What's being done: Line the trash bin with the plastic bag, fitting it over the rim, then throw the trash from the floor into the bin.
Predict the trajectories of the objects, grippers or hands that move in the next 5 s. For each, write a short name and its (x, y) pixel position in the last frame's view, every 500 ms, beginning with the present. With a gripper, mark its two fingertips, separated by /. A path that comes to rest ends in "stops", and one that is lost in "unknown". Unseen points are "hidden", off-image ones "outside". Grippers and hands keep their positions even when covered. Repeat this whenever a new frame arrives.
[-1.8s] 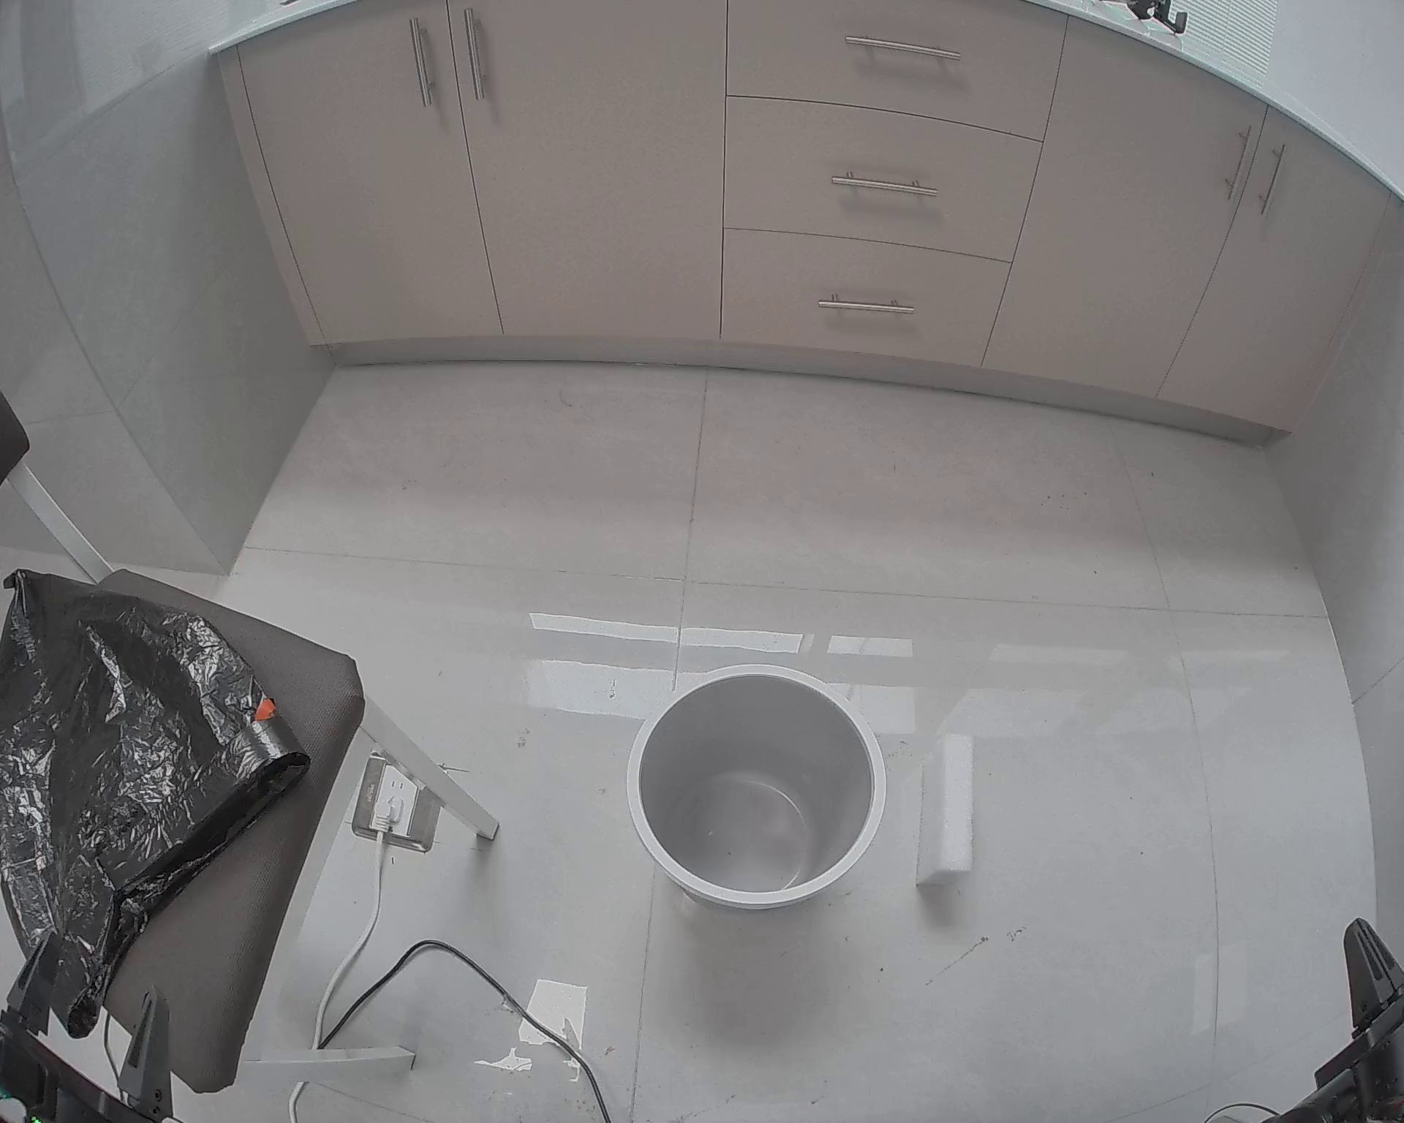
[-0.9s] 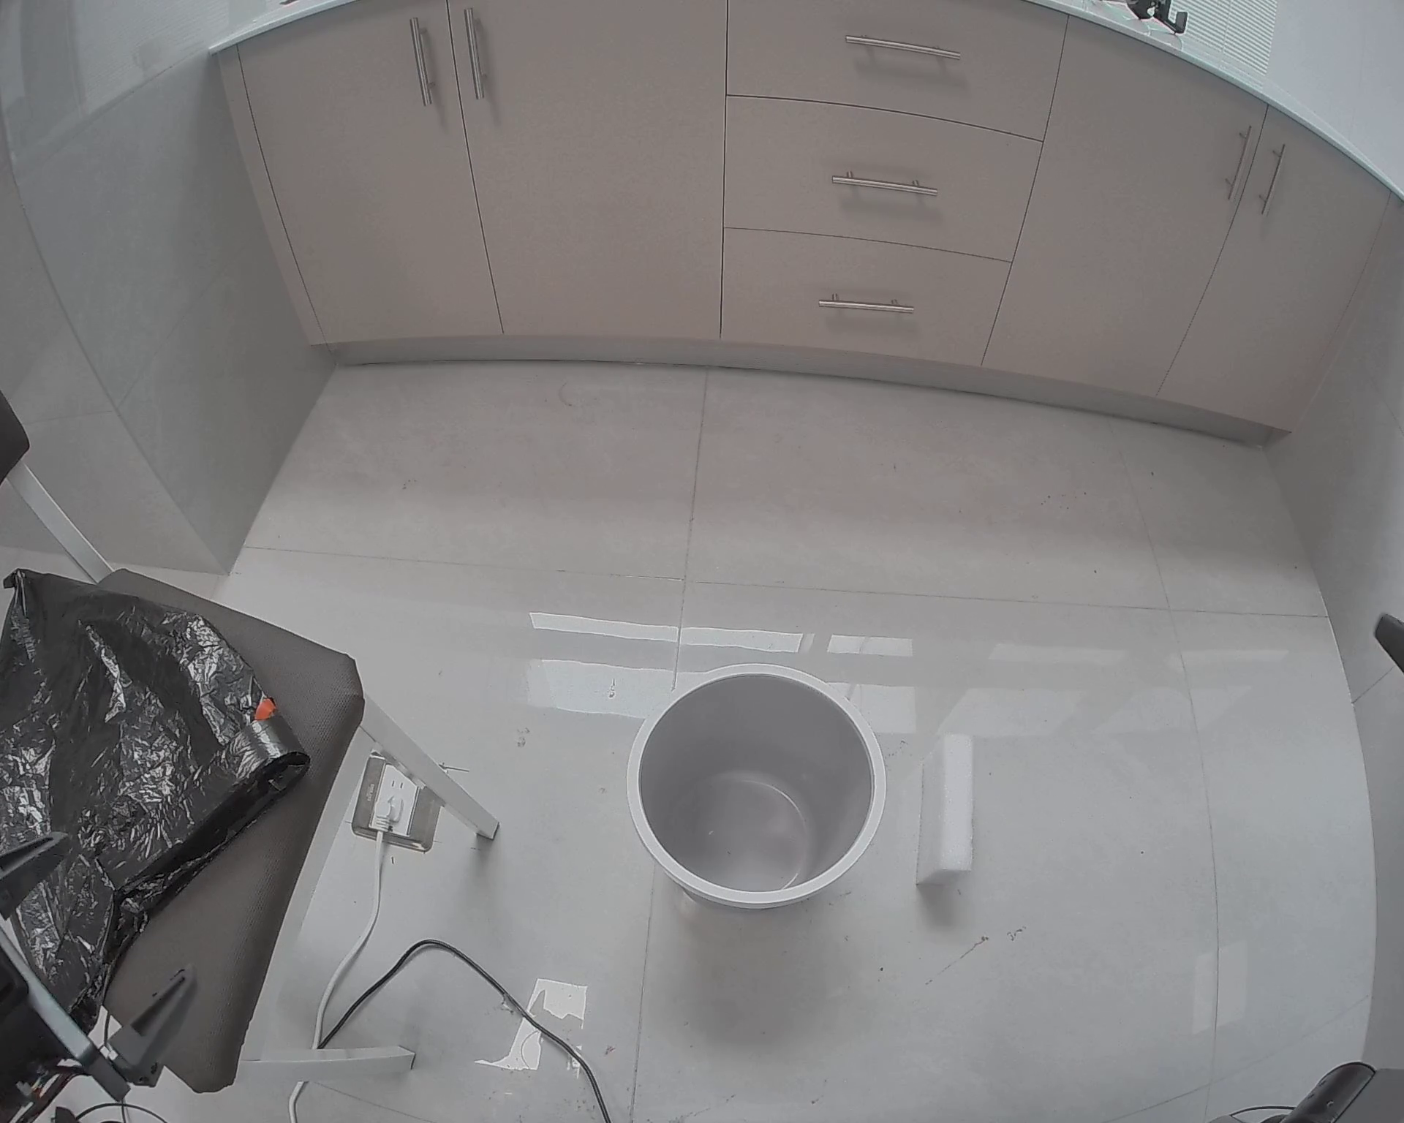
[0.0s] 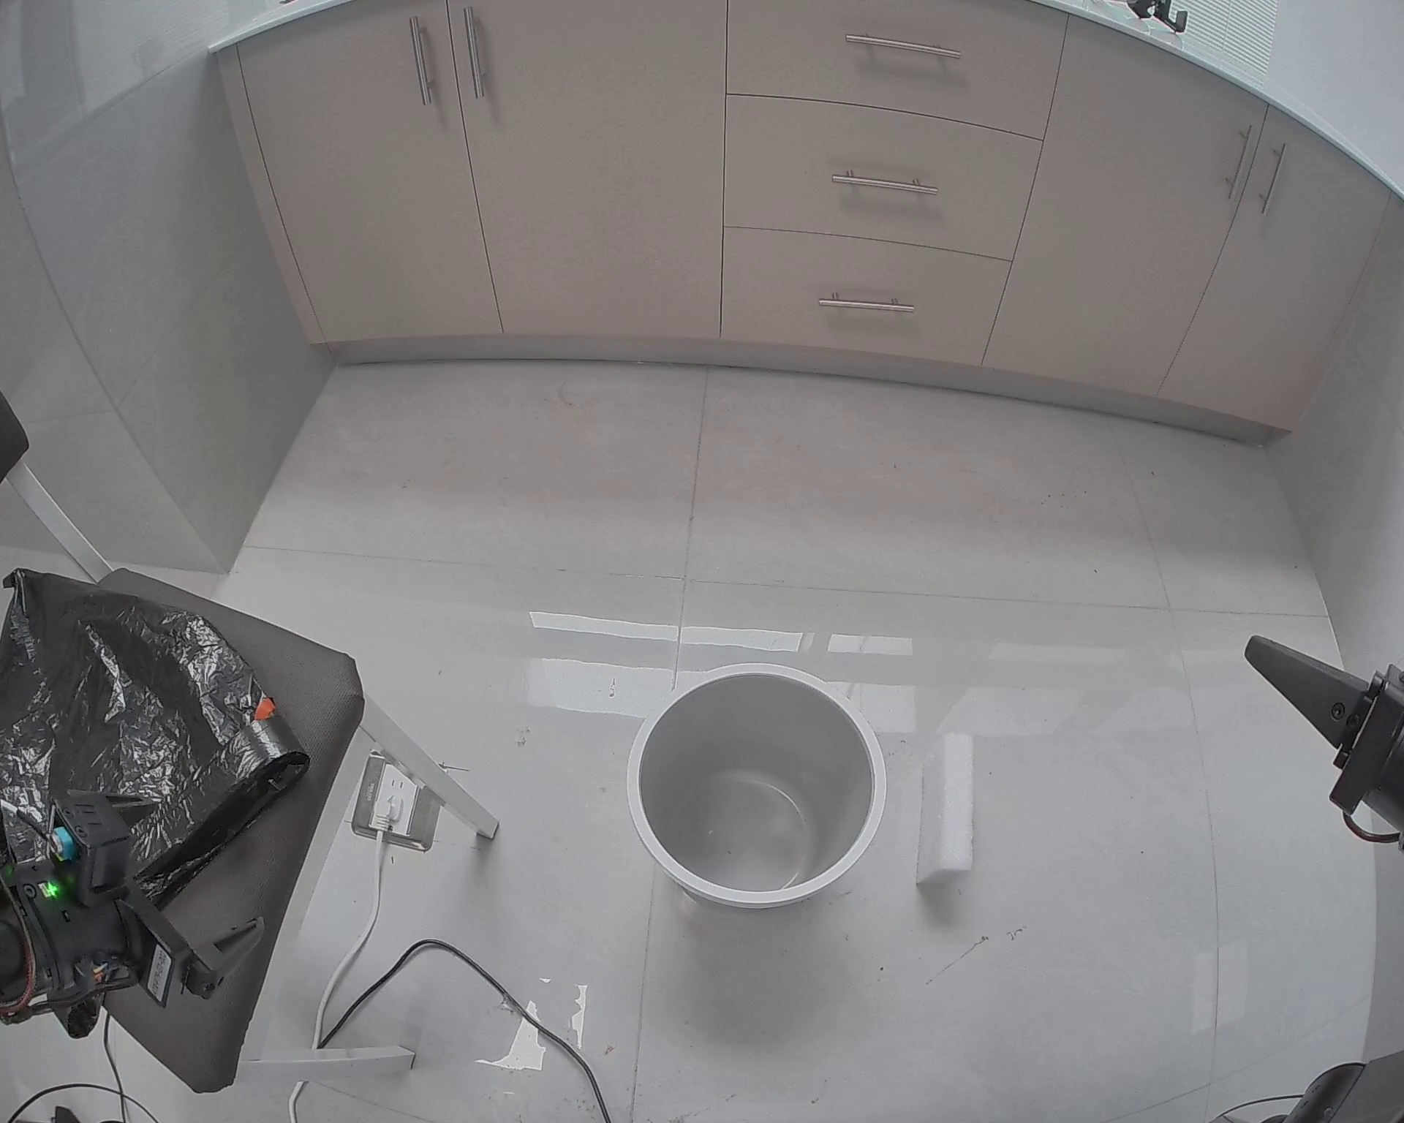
black plastic bag: (127, 768) (127, 768) (127, 768) (127, 769) (132, 769) (153, 755) (235, 686) (404, 546) (530, 462) (550, 444) (570, 427)
robot's left gripper: (153, 814)/(255, 926) (172, 727)/(272, 820) (173, 721)/(270, 804) (175, 684)/(269, 761) (218, 699)/(242, 718) (256, 671)/(261, 673) (289, 490)/(292, 485) (408, 212)/(409, 204) (497, 139)/(498, 129) (533, 128)/(534, 118) (555, 106)/(556, 95)
robot's right gripper: (1256, 645)/(1257, 645) (1247, 669)/(1249, 668) (1244, 672)/(1246, 671) (1245, 670)/(1247, 669) (1242, 674)/(1244, 673) (1237, 689)/(1239, 688) (1236, 662)/(1238, 662) (1024, 514)/(1104, 525) (778, 684)/(902, 639) (644, 786)/(789, 724) (600, 849)/(743, 783)

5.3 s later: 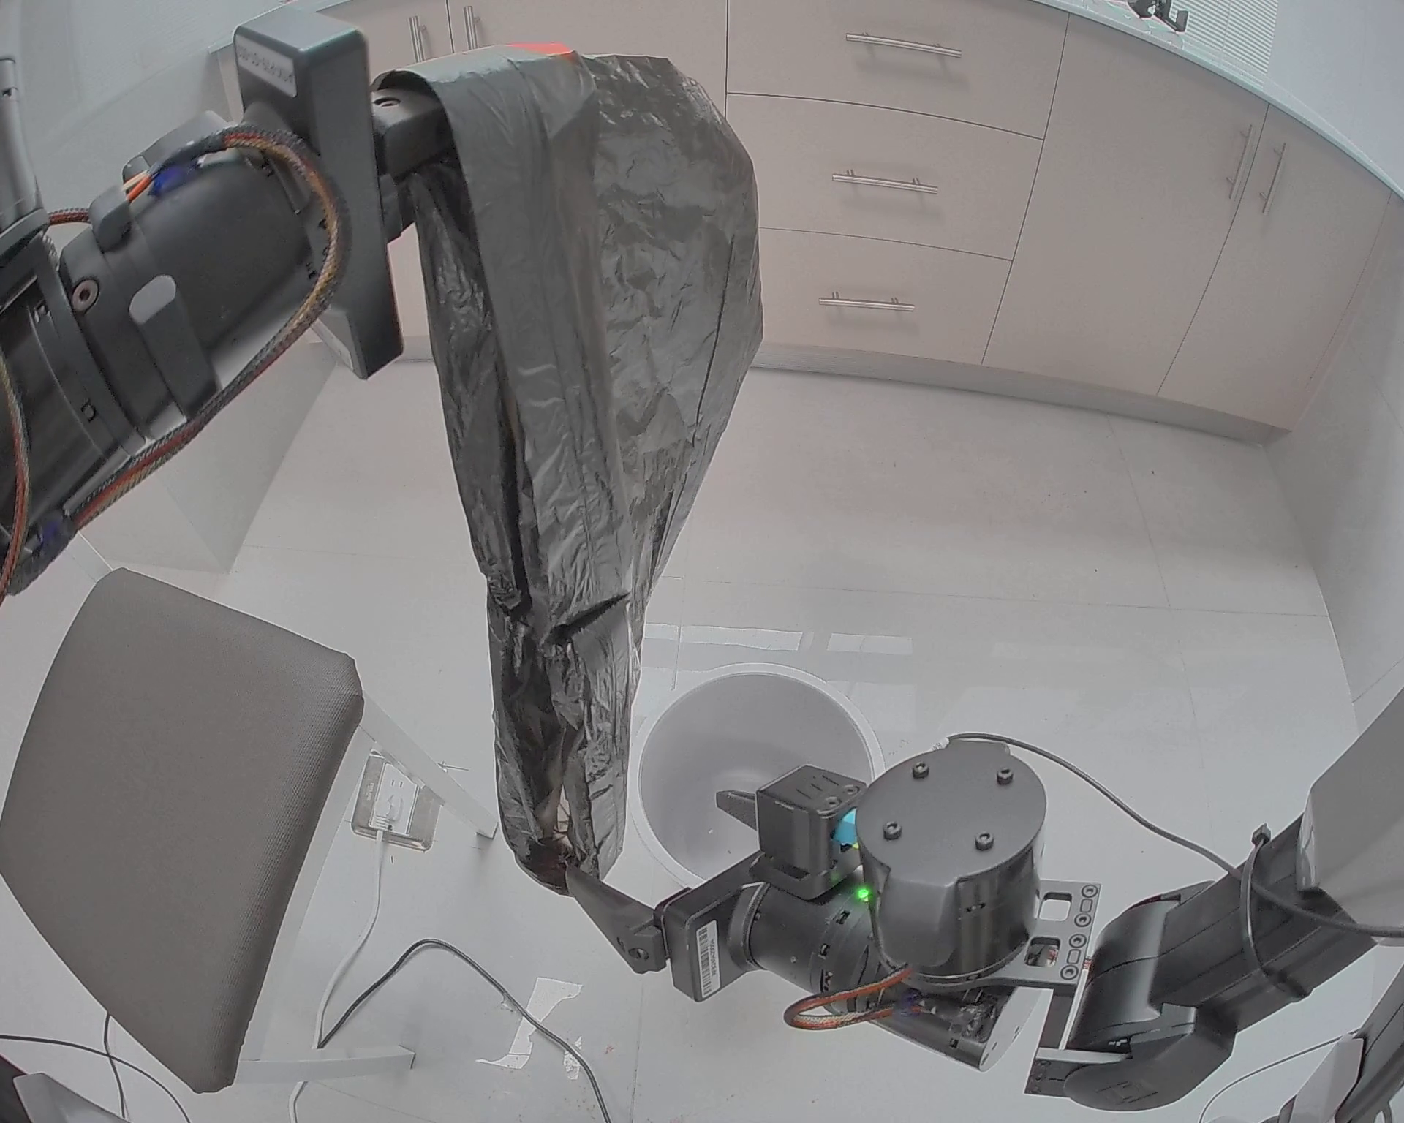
black plastic bag: (581, 417) (585, 425) (583, 404) (580, 405) (584, 434) (652, 554) (721, 674) (790, 794) (780, 771) (770, 748) (766, 731)
robot's left gripper: (555, 108)/(556, 97) (563, 111)/(564, 100) (561, 107)/(562, 96) (562, 111)/(563, 100) (563, 119)/(565, 107) (579, 235)/(581, 224) (621, 397)/(624, 389) (701, 538)/(705, 532) (709, 549)/(713, 544) (699, 563)/(703, 558) (690, 570)/(694, 566)
robot's right gripper: (580, 870)/(724, 800) (582, 851)/(727, 787) (599, 796)/(743, 737) (618, 744)/(747, 694) (691, 724)/(698, 722) (793, 788)/(799, 785) (832, 954)/(837, 950) (858, 992)/(862, 989) (840, 919)/(843, 917) (815, 877)/(819, 875) (795, 829)/(799, 828)

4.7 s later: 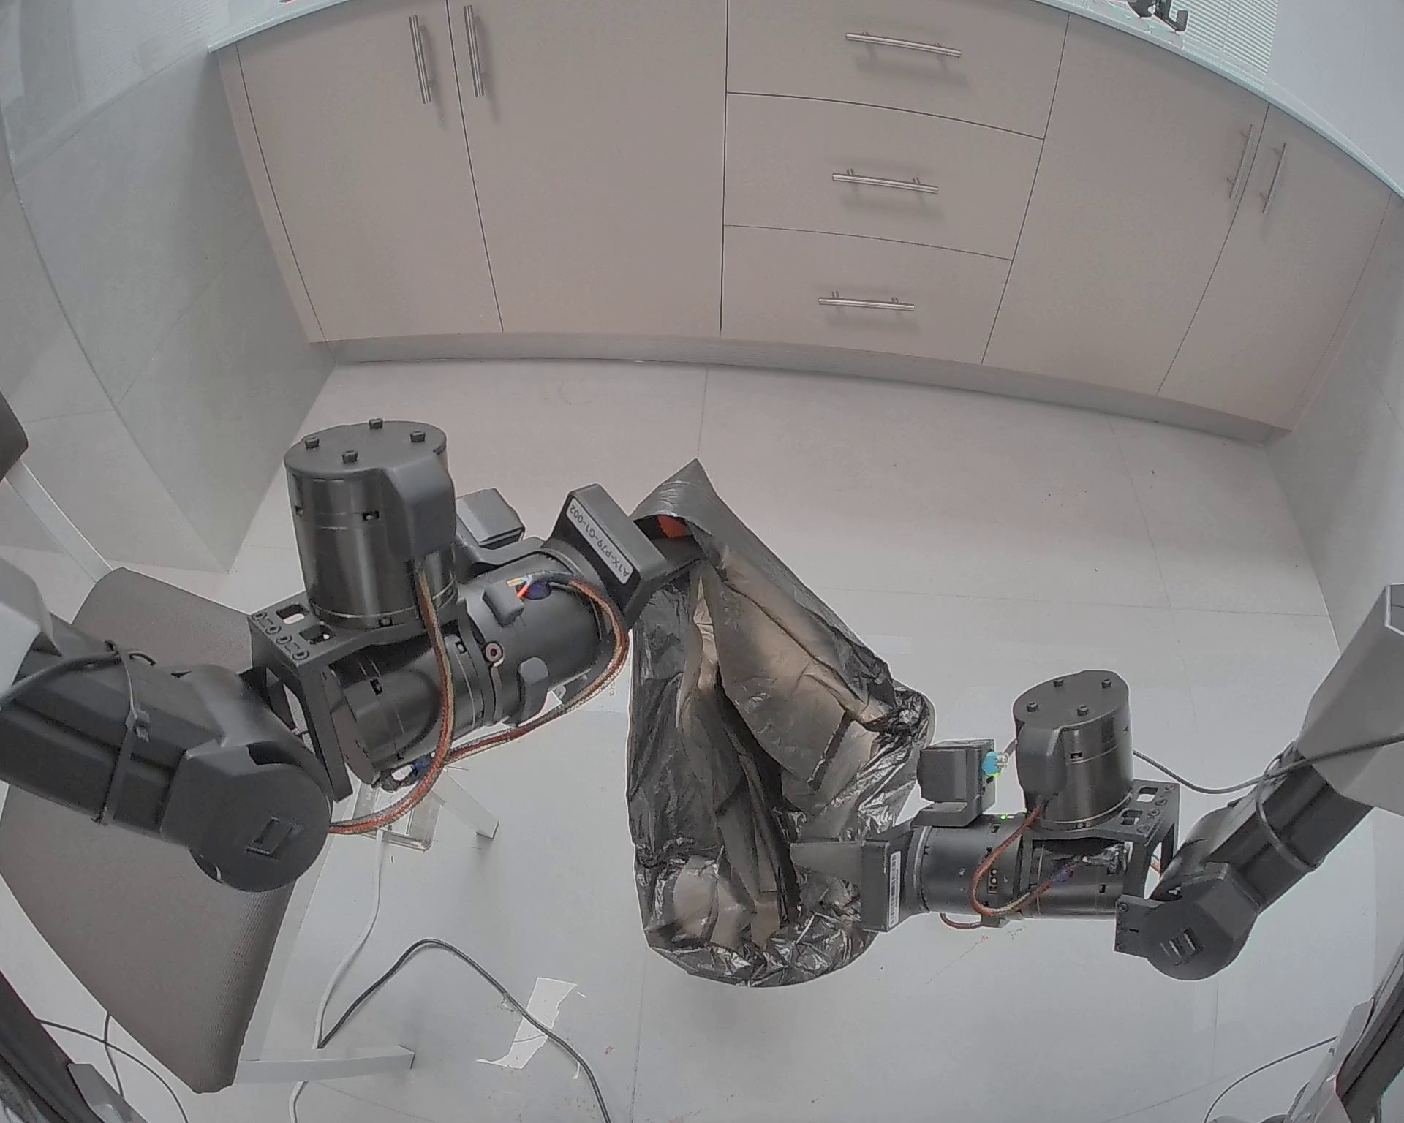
black plastic bag: (766, 739) (766, 726) (764, 712) (759, 703) (758, 710) (757, 716) (759, 724) (765, 737) (764, 757) (766, 767) (767, 775)
robot's left gripper: (694, 562)/(697, 557) (691, 564)/(694, 559) (698, 571)/(701, 566) (692, 573)/(695, 568) (696, 595)/(699, 592) (702, 615)/(705, 612) (701, 617)/(704, 613) (687, 637)/(690, 633) (677, 649)/(681, 646) (674, 677)/(678, 674) (675, 681)/(678, 678)
robot's right gripper: (799, 849)/(803, 847) (799, 811)/(803, 810) (798, 775)/(802, 774) (793, 744)/(797, 744) (781, 745)/(785, 745) (783, 744)/(787, 744) (805, 773)/(809, 773) (825, 802)/(829, 802) (838, 834)/(842, 833) (844, 846)/(848, 845) (854, 843)/(858, 842)

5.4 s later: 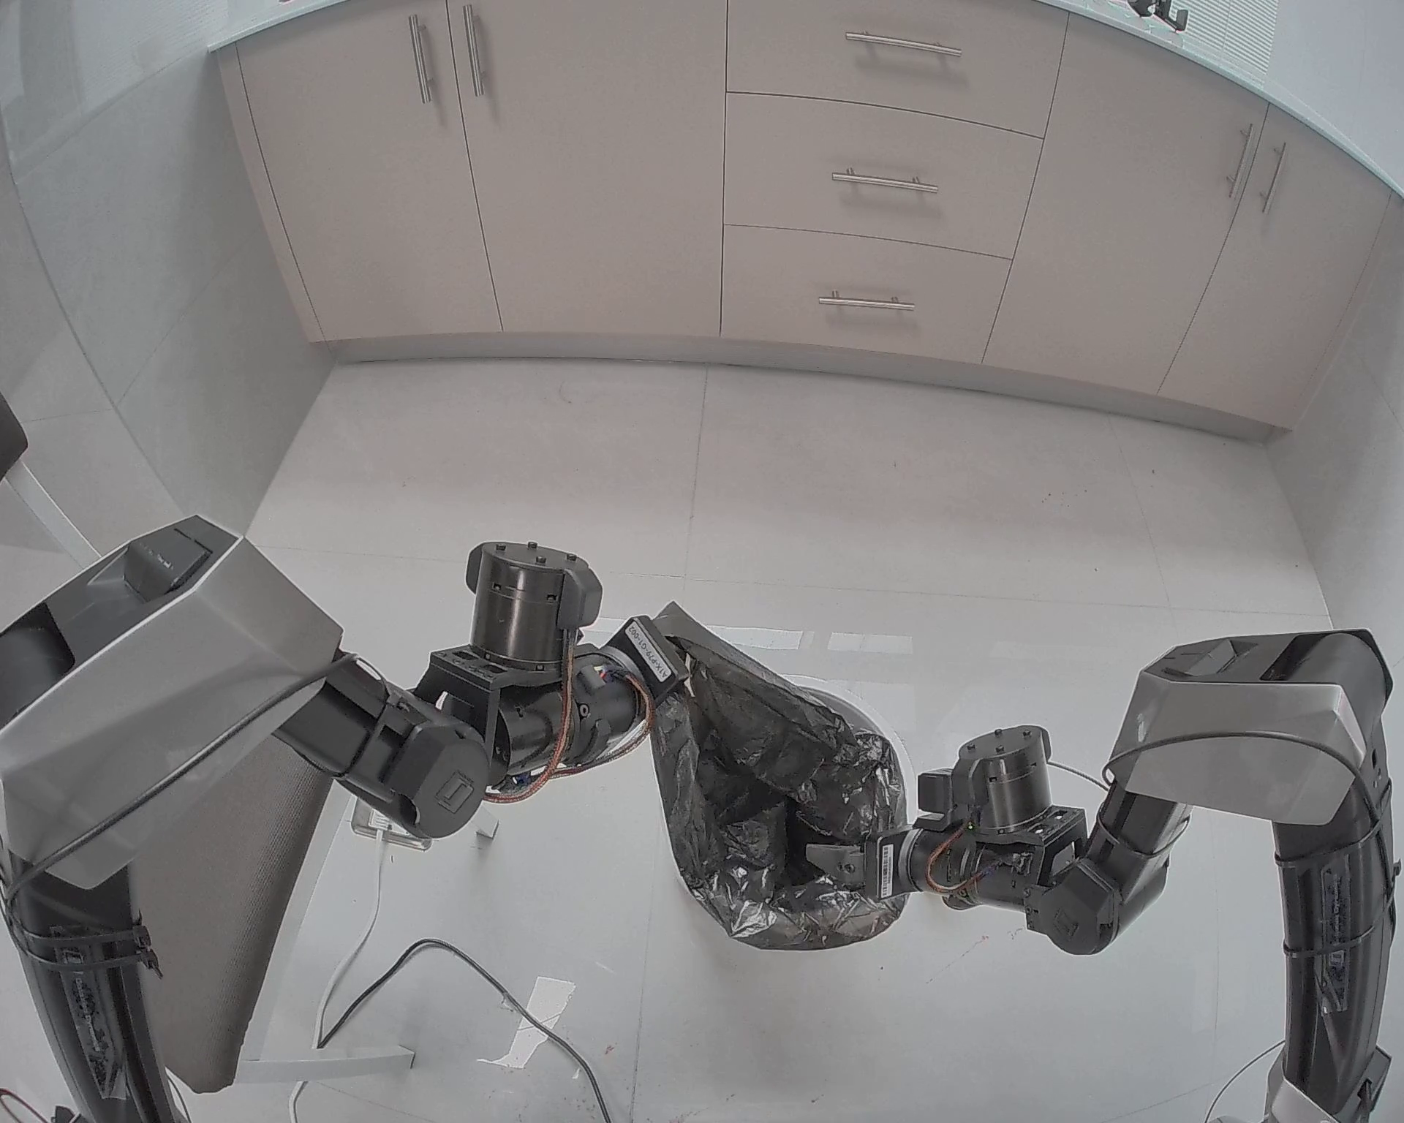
black plastic bag: (774, 785) (744, 773) (747, 773) (753, 772) (758, 776) (759, 775) (759, 773) (759, 772) (757, 775) stops
round gray trash bin: (779, 798) (746, 790) stops
robot's left gripper: (676, 682)/(679, 679) (676, 681)/(680, 678) (680, 680)/(683, 677) (680, 682)/(684, 678) (682, 685)/(686, 682) (685, 689)/(689, 686) (686, 693)/(689, 690) (683, 696)/(687, 693) (684, 701)/(688, 698) (663, 708)/(667, 707) (647, 723)/(651, 723)
robot's right gripper: (817, 849)/(899, 830) (821, 799)/(909, 782) (846, 748)/(934, 741) (872, 731)/(958, 729) (887, 745)/(975, 740) (898, 760)/(984, 755) (865, 759)/(957, 745) (822, 687)/(913, 671) (794, 695)/(888, 677) (779, 660)/(874, 643) (776, 651)/(870, 635)

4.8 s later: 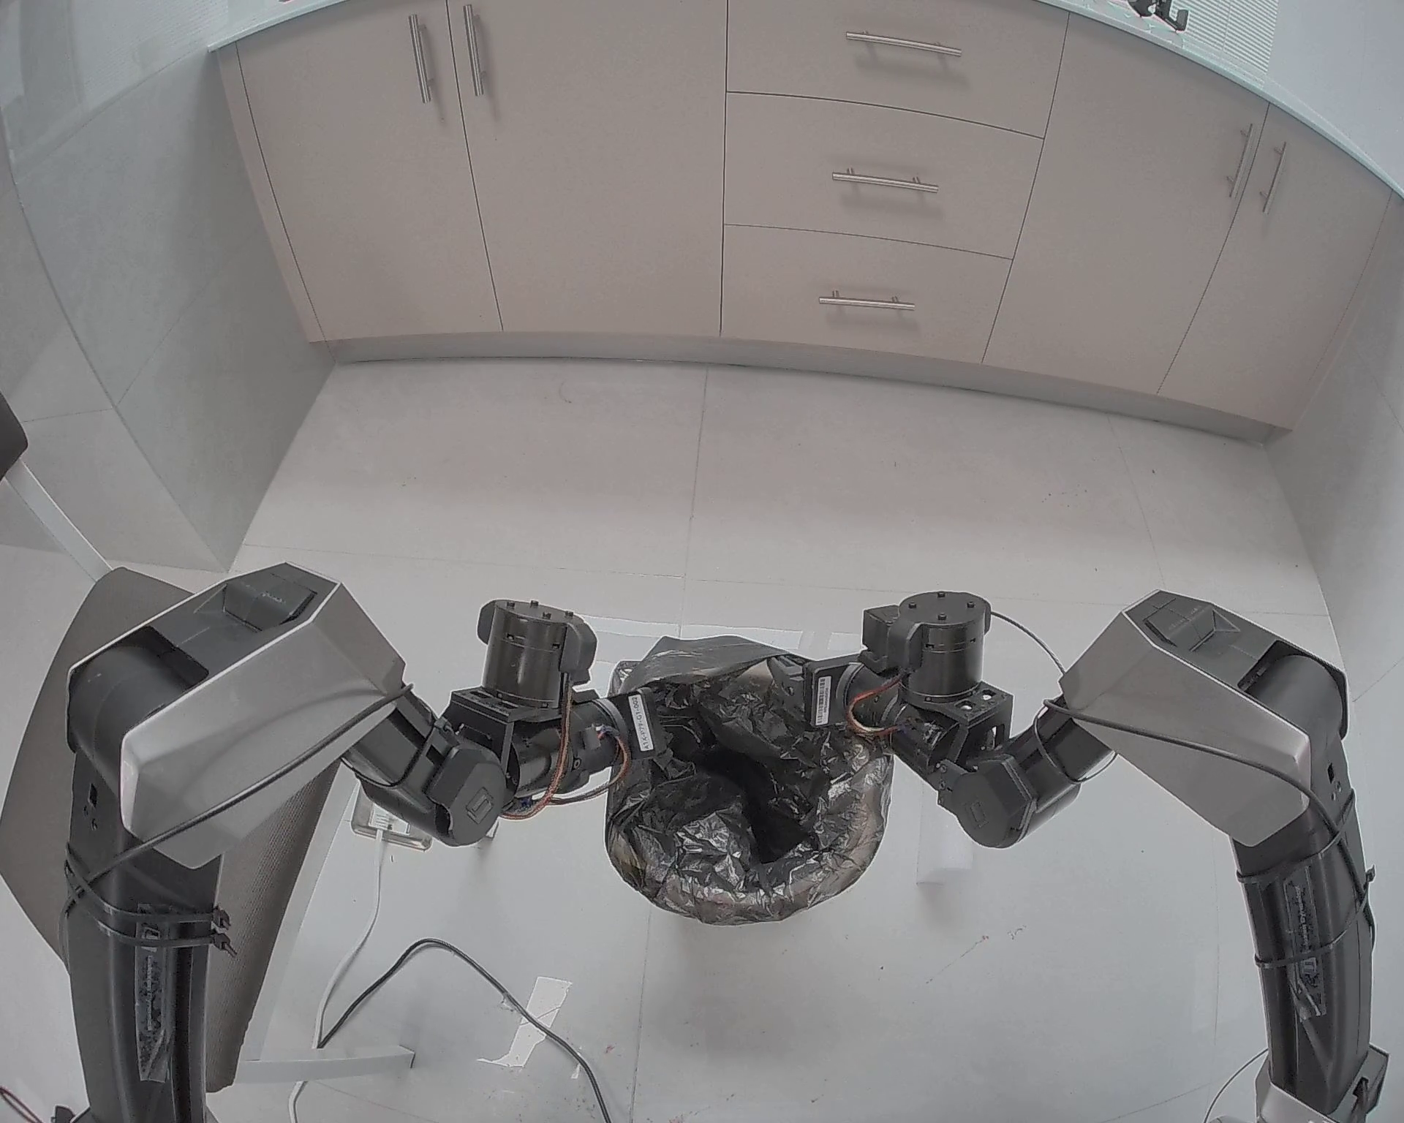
robot's left gripper: (644, 725)/(648, 724) (641, 722)/(645, 722) (600, 726)/(681, 713) (569, 692)/(662, 676) (561, 700)/(651, 684) (570, 692)/(660, 676) (575, 691)/(664, 676) stops
robot's right gripper: (779, 656)/(873, 640) (776, 652)/(869, 636) (776, 651)/(869, 636) (777, 648)/(870, 632) (786, 648)/(877, 634) (797, 649)/(886, 635) (803, 649)/(891, 636) (796, 648)/(887, 632) (801, 666)/(889, 651) (800, 678)/(889, 663) (800, 688)/(888, 671)

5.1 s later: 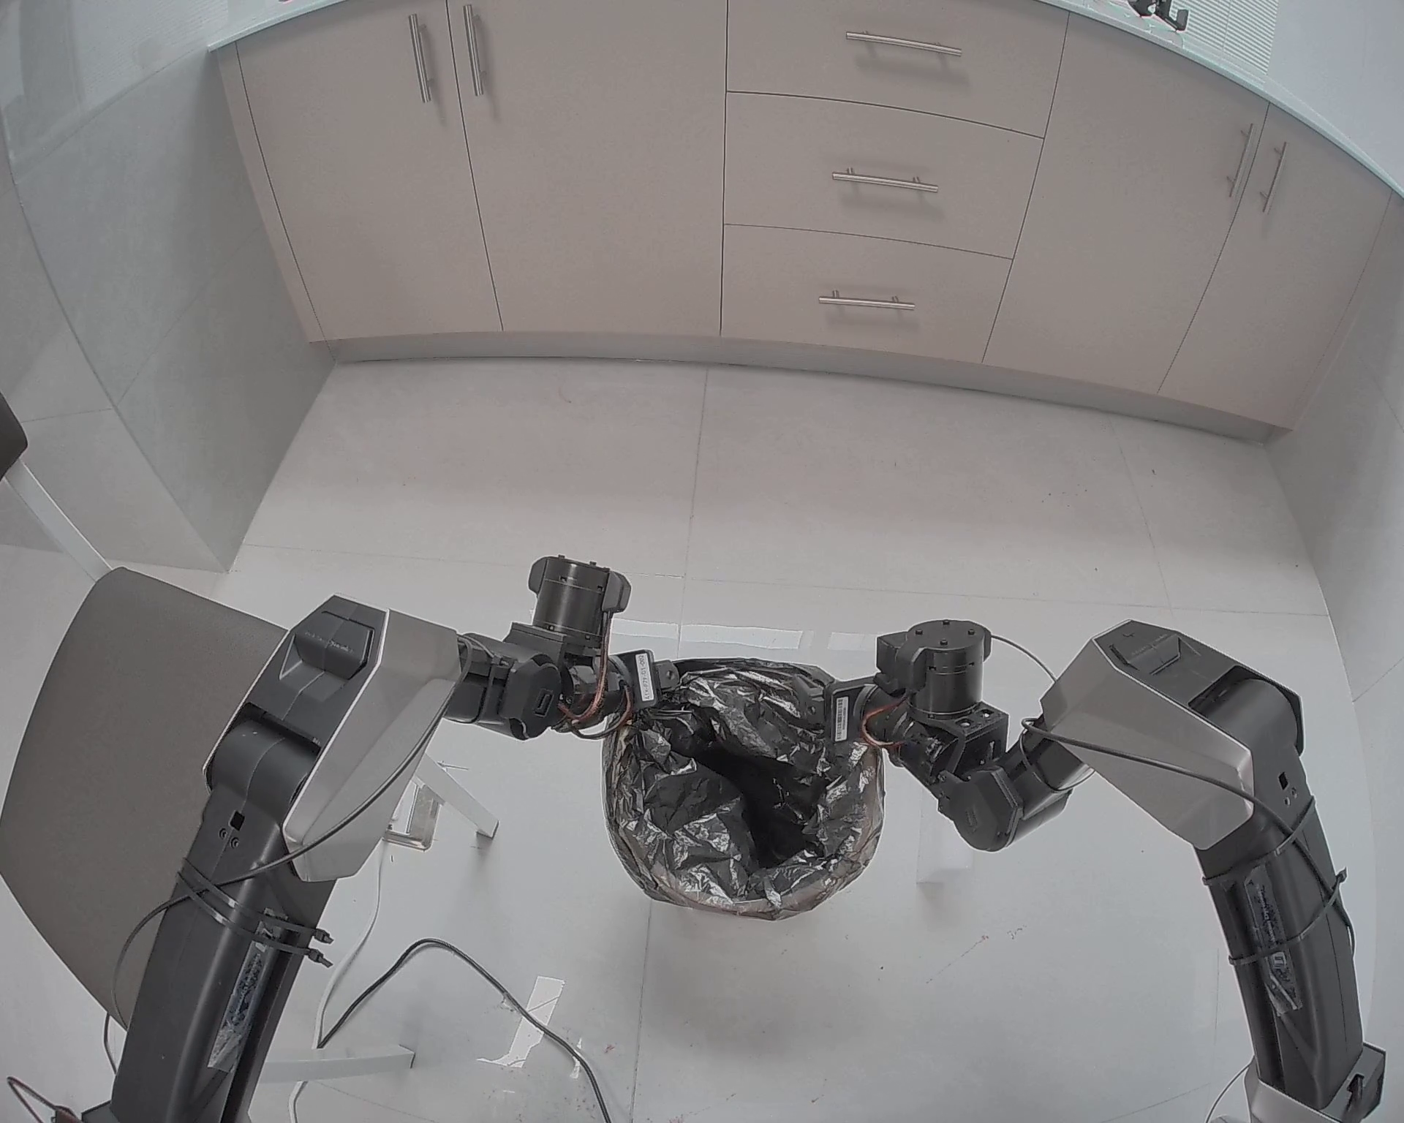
robot's left gripper: (583, 698)/(671, 684) (583, 699)/(670, 685) (580, 697)/(668, 682) (571, 690)/(664, 670) (571, 733)/(665, 739) (570, 751)/(662, 761) (568, 762)/(659, 776) (570, 763)/(661, 778) (570, 763)/(661, 777) (569, 753)/(662, 765) (563, 732)/(658, 743)
robot's right gripper: (805, 678)/(892, 662) (829, 675)/(914, 660) (848, 668)/(932, 655) (829, 668)/(917, 650) (813, 692)/(900, 669) (809, 707)/(896, 683) (806, 719)/(892, 694) (814, 733)/(898, 708) (818, 740)/(901, 714) (804, 734)/(890, 707) (784, 722)/(872, 692)

